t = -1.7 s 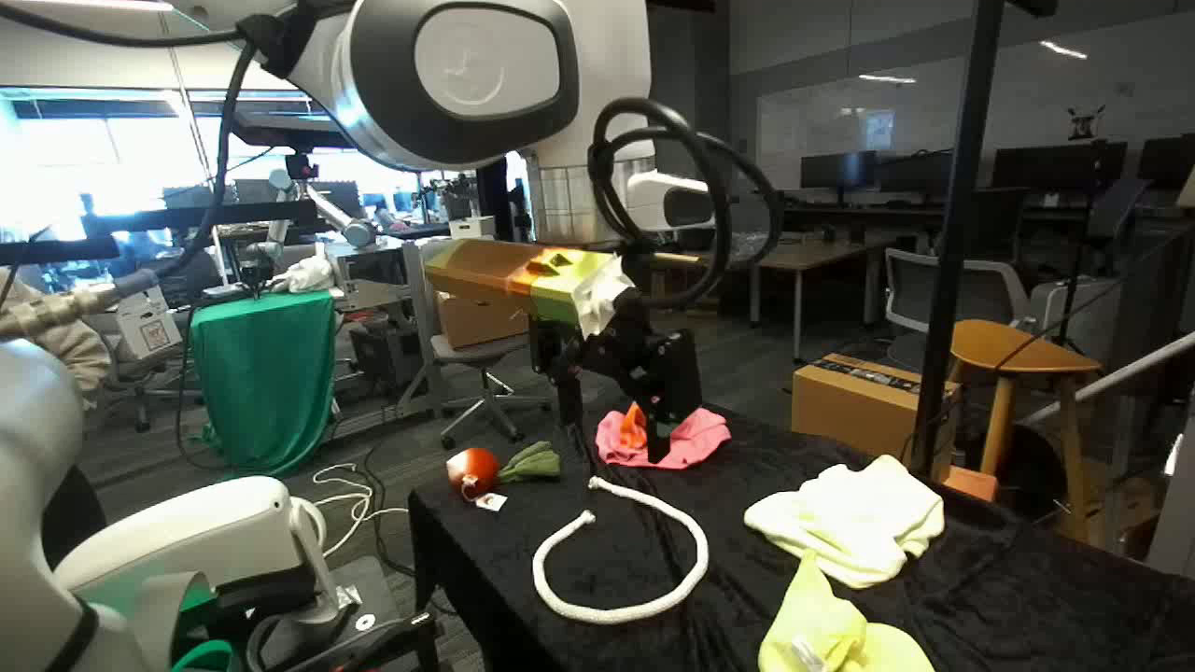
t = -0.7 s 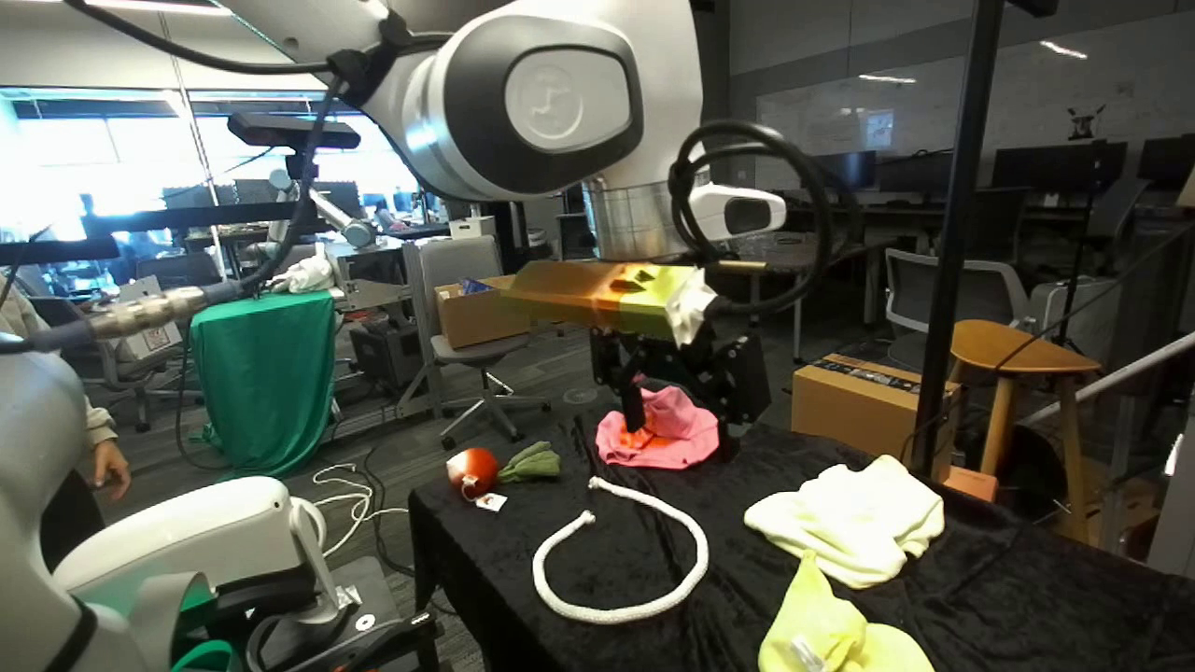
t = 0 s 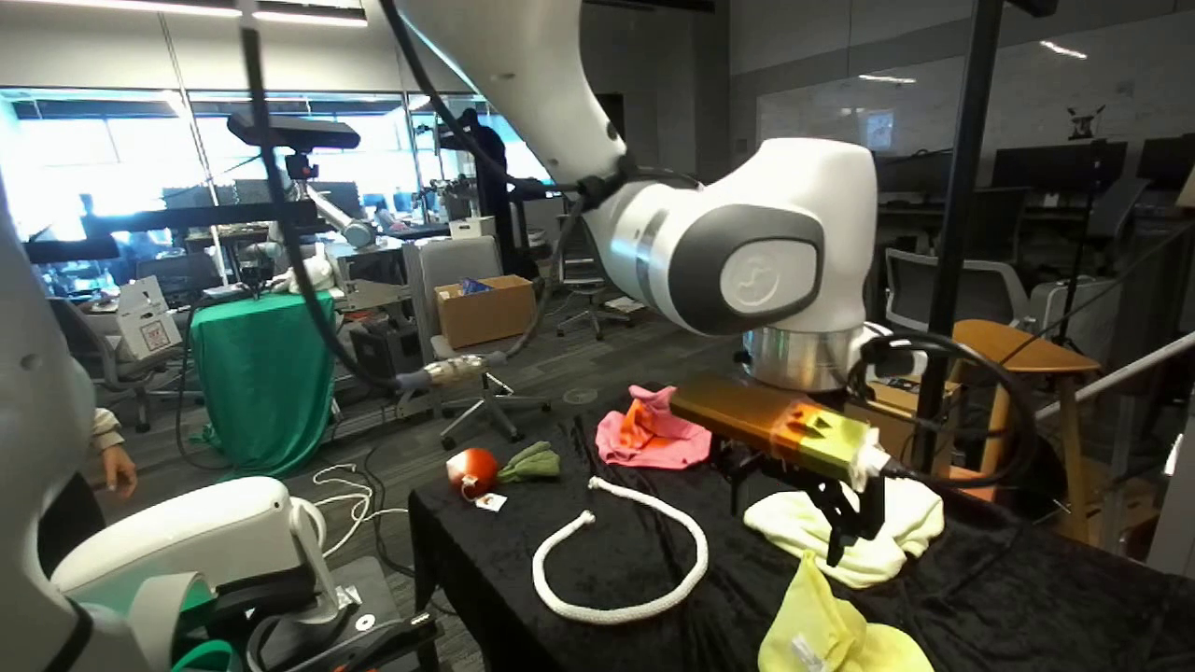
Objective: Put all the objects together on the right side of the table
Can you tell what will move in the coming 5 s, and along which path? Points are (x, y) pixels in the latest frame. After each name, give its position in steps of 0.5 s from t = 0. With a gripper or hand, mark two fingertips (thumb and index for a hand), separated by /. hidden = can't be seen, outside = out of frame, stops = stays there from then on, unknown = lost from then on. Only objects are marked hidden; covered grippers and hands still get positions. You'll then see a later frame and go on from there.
yellow cloth: (836, 635) (836, 635) (836, 635) (836, 635) (838, 634) (841, 633) (841, 619) (832, 566) (822, 514) (824, 497) (829, 514)
gripper: (834, 560)/(744, 517) (880, 643)/(792, 586) outside/(808, 622) outside/(813, 619) (851, 651)/(819, 630) (827, 639)/(817, 633) (851, 595)/(840, 589) (843, 510)/(834, 507) (814, 443)/(806, 440) (836, 422)/(830, 420) (857, 437)/(835, 429)

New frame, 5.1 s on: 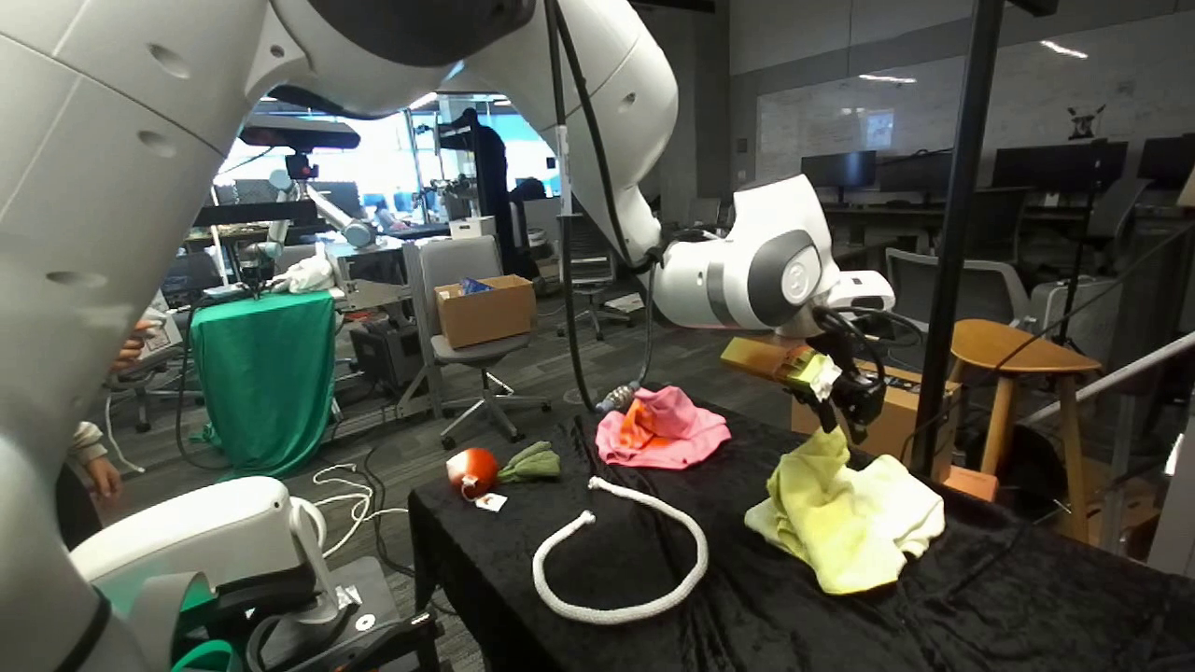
yellow cloth: (829, 517) (797, 532) stops
human hand on the right: (131, 317)/(157, 323) outside outside (176, 275)/(208, 280) (176, 280)/(213, 283) (178, 291)/(210, 290) (184, 300)/(213, 296) (189, 303)/(215, 300) (192, 319)/(215, 313) (190, 332)/(213, 323) outside
gripper: (860, 439)/(834, 430) (866, 450)/(808, 437) (814, 425)/(757, 426) (747, 400)/(694, 407) (699, 382)/(647, 386) (684, 379)/(635, 382) (667, 393)/(619, 396) (674, 389)/(628, 393) (691, 397)/(646, 404) (692, 402)/(648, 411) (694, 418)/(650, 427)

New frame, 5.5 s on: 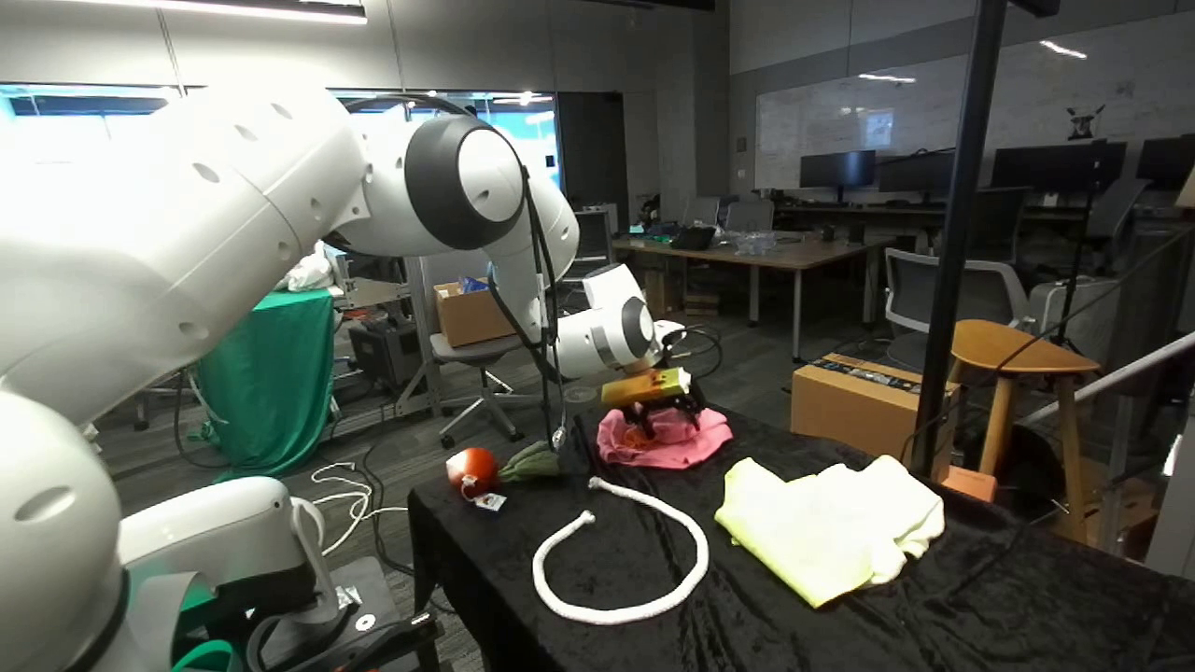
pink and orange cloth: (663, 435) (668, 435) (673, 435) (678, 435) (683, 435) (718, 424) (758, 411) (798, 398) (843, 436) (849, 506) (846, 536)
gripper: (697, 426)/(653, 435) (719, 399)/(680, 418) (724, 410)/(687, 432) (725, 416)/(698, 433) (714, 421)/(707, 425) (704, 396)/(699, 399) (745, 359)/(741, 362) (811, 355)/(807, 357) (867, 412)/(864, 414) (885, 463)/(868, 466) (860, 460)/(820, 465)

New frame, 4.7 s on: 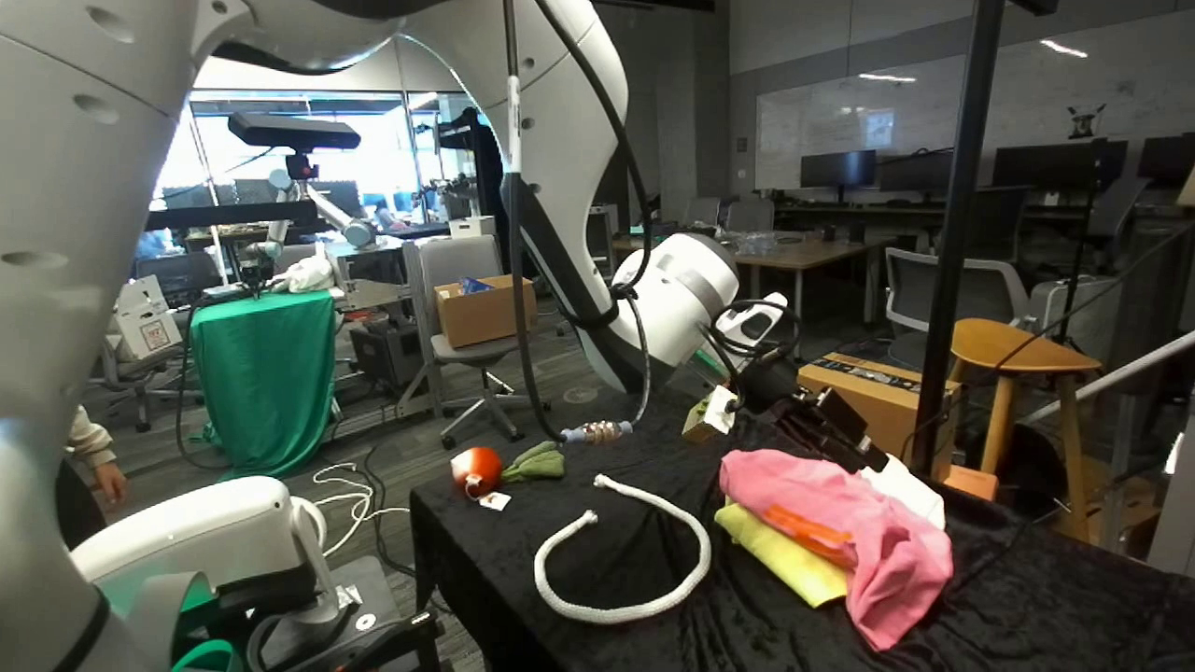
gripper: (883, 464)/(858, 467) (832, 469)/(786, 471) (760, 548)/(706, 536) (706, 625)/(647, 594) (685, 625)/(627, 589) (683, 625)/(627, 585) (681, 625)/(625, 584) (681, 622)/(624, 582) (680, 622)/(622, 581) (674, 621)/(626, 585) (657, 613)/(642, 601)

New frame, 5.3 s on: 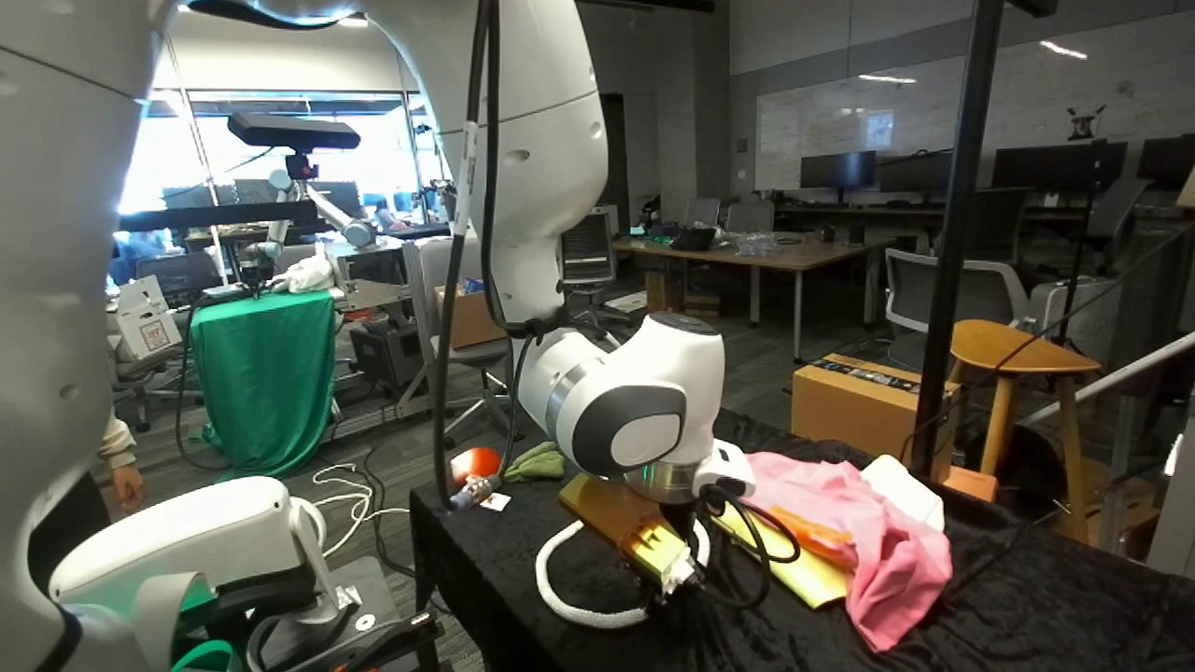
white rope: (624, 556) (626, 552) (635, 543) (653, 529) (695, 508) (733, 487) (771, 467) (809, 454) (835, 528) stops
gripper: (652, 607)/(647, 603) (650, 603)/(645, 599) (679, 576)/(674, 573) (715, 539)/(710, 535) (758, 498)/(754, 495) (805, 460)/(801, 456) (832, 414)/(828, 410) (851, 395)/(847, 391) (874, 445)/(849, 419) (836, 494)/(786, 452) (745, 504)/(693, 479)

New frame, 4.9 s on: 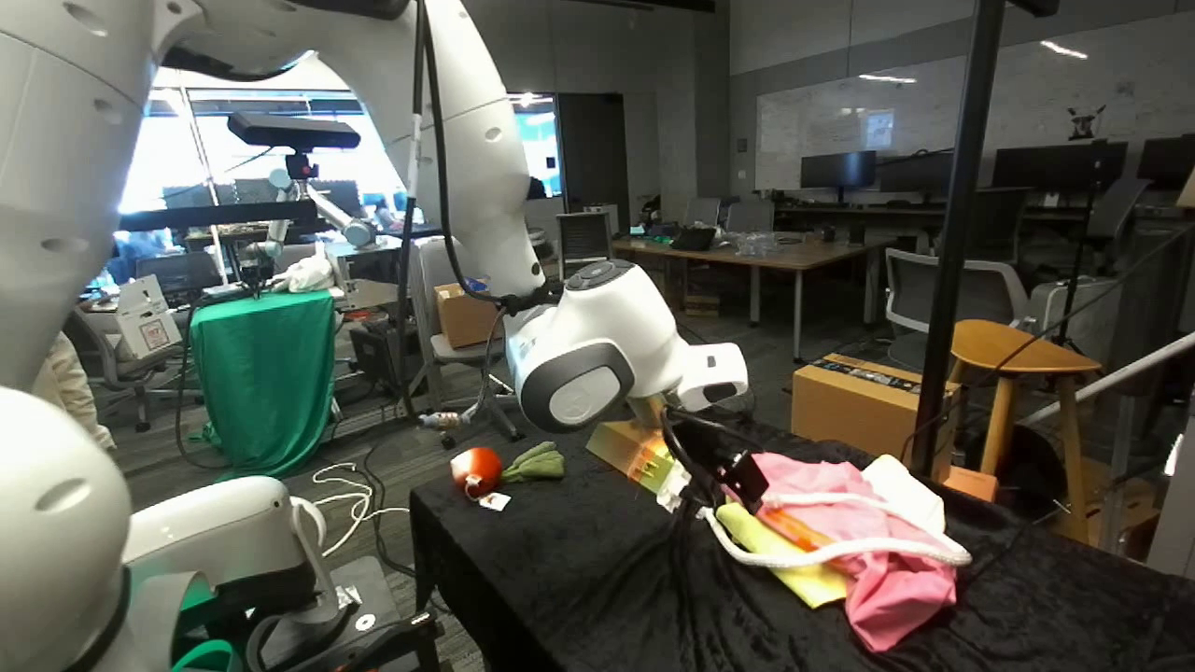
gripper: (755, 506)/(704, 478) (687, 466)/(634, 458) (641, 434)/(590, 432) (606, 445)/(554, 434) (577, 459)/(527, 443) (552, 457)/(507, 434) (543, 471)/(500, 445) (532, 481)/(490, 454) (524, 481)/(483, 454) (518, 478)/(477, 455) (512, 477)/(475, 460)

